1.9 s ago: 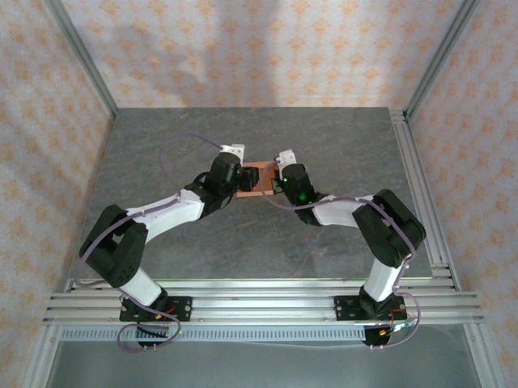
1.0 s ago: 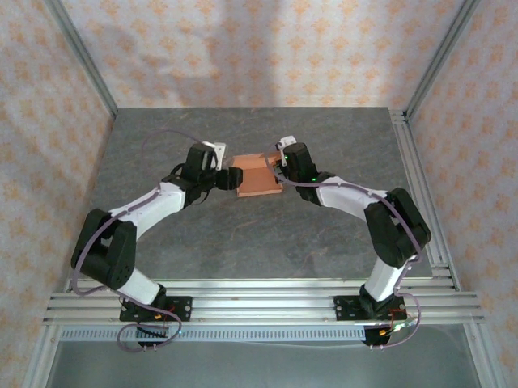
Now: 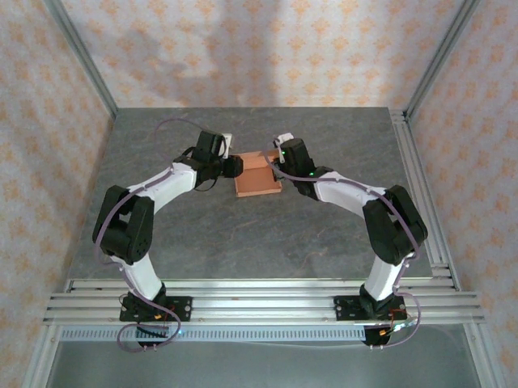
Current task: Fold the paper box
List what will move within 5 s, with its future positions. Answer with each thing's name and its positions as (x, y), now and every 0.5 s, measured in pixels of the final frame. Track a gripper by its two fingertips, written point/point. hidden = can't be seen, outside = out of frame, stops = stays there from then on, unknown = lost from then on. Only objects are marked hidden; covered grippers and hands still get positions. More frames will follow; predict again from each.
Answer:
orange paper box: (257, 174) (257, 175) (257, 175) (257, 174) (257, 174) (258, 176) (259, 179) (259, 183) stops
robot's left gripper: (232, 166)/(240, 166) (235, 167)/(241, 167) (235, 168)/(241, 167) (235, 169)/(242, 168) (236, 169)/(242, 168) (235, 173)/(242, 172) (229, 173)/(241, 173) (229, 157)/(244, 154) (233, 170)/(248, 167) (233, 172)/(248, 169) (233, 180)/(247, 178)
robot's right gripper: (279, 161)/(279, 161) (279, 163)/(279, 163) (278, 164)/(279, 164) (279, 163)/(279, 163) (278, 164)/(279, 164) (279, 171)/(279, 171) (281, 173)/(281, 173) (281, 175)/(281, 175) (276, 180)/(287, 177) (280, 178)/(305, 171) (274, 160)/(296, 158)

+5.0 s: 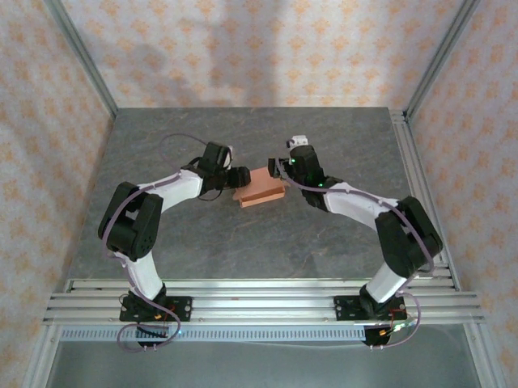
orange paper box: (260, 187) (259, 191) (259, 191) (259, 191) (257, 191) (256, 190) (257, 186) (261, 180) (265, 174) stops
robot's left gripper: (233, 180)/(247, 177) (232, 186)/(244, 184) (232, 186)/(243, 184) (230, 189)/(241, 186) (232, 187)/(235, 186) (231, 186)/(231, 185) (232, 185)/(232, 185) (231, 186)/(233, 184) (218, 169)/(236, 170) (227, 173)/(251, 193) (233, 177)/(249, 196)
robot's right gripper: (274, 160)/(296, 158) (279, 183)/(296, 182) (276, 181)/(291, 181) (275, 181)/(289, 181) (274, 179)/(288, 180) (275, 172)/(292, 177) (269, 175)/(280, 182) (267, 171)/(273, 176) (272, 167)/(277, 172) (279, 158)/(283, 164) (277, 157)/(281, 164)

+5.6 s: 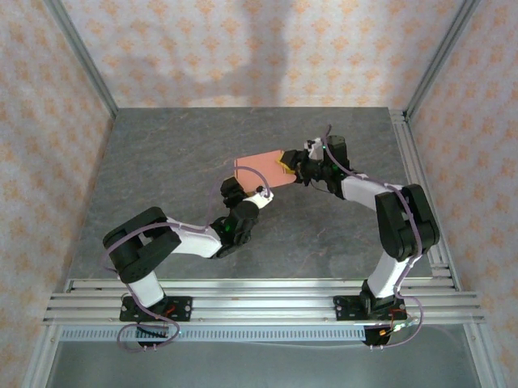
orange paper box: (265, 171) (265, 172) (262, 170) (264, 180) (267, 197) (264, 202) (264, 202) (264, 201) (266, 200) stops
robot's left gripper: (235, 177)/(245, 188) (238, 181)/(243, 187) (236, 181)/(242, 189) (243, 191)/(249, 199) (240, 201)/(245, 210) (238, 204)/(243, 213) (239, 204)/(243, 213) (239, 204)/(244, 212) (242, 200)/(247, 208) stops
robot's right gripper: (277, 161)/(280, 168) (278, 161)/(282, 171) (296, 155)/(304, 170) (315, 153)/(331, 160) (303, 171)/(321, 164) (291, 183)/(298, 176) (284, 183)/(288, 179) (285, 182)/(285, 182) (288, 179)/(288, 179) (290, 179)/(290, 179) (290, 181)/(295, 180)

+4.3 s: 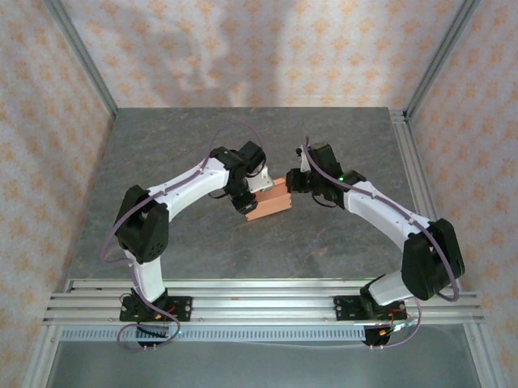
robot's left gripper: (243, 200)/(248, 208) (243, 199)/(248, 207) (243, 199)/(248, 207) (243, 199)/(248, 207) (243, 199)/(248, 208) (244, 198)/(249, 206) (242, 195)/(251, 211) (238, 186)/(255, 209) (233, 183)/(246, 191) (238, 187)/(243, 189) (242, 189)/(243, 190)

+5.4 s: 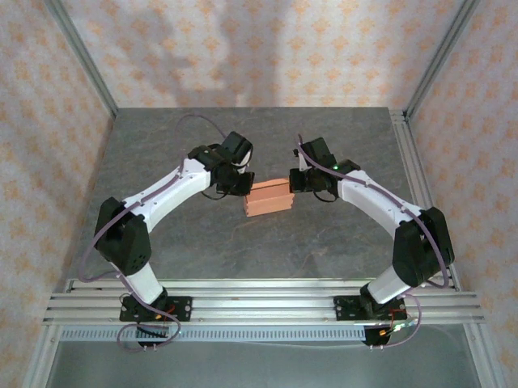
robot's left gripper: (246, 190)/(246, 190) (249, 188)/(249, 188) (250, 189)/(250, 189) (247, 191)/(247, 191) (247, 191)/(247, 191) (246, 189)/(246, 189) (246, 191)/(246, 191) (246, 194)/(247, 194) (238, 189)/(256, 187) (236, 178)/(259, 176) (238, 183)/(256, 179)

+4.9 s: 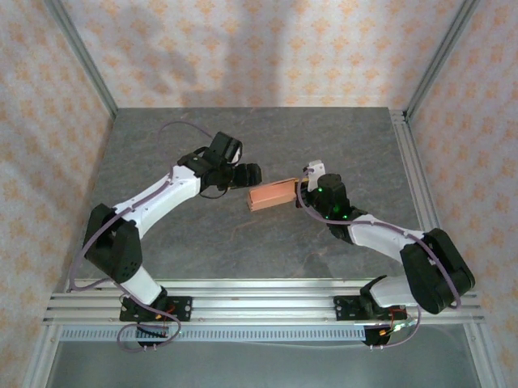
robot's left gripper: (237, 181)/(257, 178) (240, 186)/(254, 184) (243, 189)/(253, 187) (244, 189)/(253, 187) (245, 189)/(253, 187) (243, 190)/(255, 187) (245, 192)/(254, 190) (251, 192)/(255, 191) (251, 189)/(256, 188) (247, 180)/(263, 178) (256, 169)/(274, 179)
robot's right gripper: (297, 181)/(297, 181) (296, 182)/(296, 182) (294, 181)/(295, 180) (284, 179)/(302, 174) (283, 170)/(300, 170) (285, 174)/(294, 174) (285, 174)/(294, 174) (289, 171)/(295, 172) (291, 171)/(297, 172) (291, 163)/(308, 167) (304, 167)/(321, 174)

